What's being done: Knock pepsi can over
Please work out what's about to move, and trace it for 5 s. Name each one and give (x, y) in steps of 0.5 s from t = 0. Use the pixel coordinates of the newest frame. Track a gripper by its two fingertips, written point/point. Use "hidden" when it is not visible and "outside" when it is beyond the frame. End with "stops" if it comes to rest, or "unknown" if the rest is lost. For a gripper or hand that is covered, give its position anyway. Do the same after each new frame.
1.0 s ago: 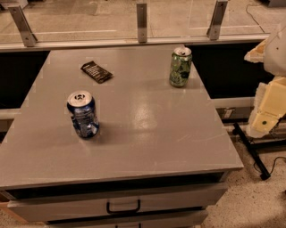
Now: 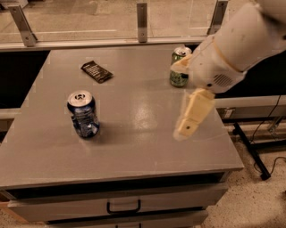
blue Pepsi can: (83, 114) (83, 114) (83, 114) (83, 114) (83, 114) (86, 111) (94, 99) (106, 92) (114, 99) (117, 105) (116, 106)
robot gripper with yellow fingers: (179, 137)/(172, 68) (123, 143)/(119, 74) (82, 149)/(84, 80) (78, 139)/(82, 84) (74, 130)/(80, 89) (73, 119)/(82, 88) (81, 105)/(91, 76) (92, 99)/(99, 71) (102, 111)/(106, 86) (107, 119)/(111, 94) (106, 120)/(110, 94)

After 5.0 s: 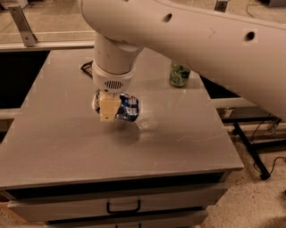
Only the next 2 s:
blue Pepsi can: (116, 106) (103, 110) (96, 109) (97, 112) (99, 116)
robot gripper with yellow fingers: (106, 120)/(110, 94) (101, 127)/(107, 81) (102, 126)/(109, 71) (151, 108)/(160, 50) (199, 90)/(211, 29)

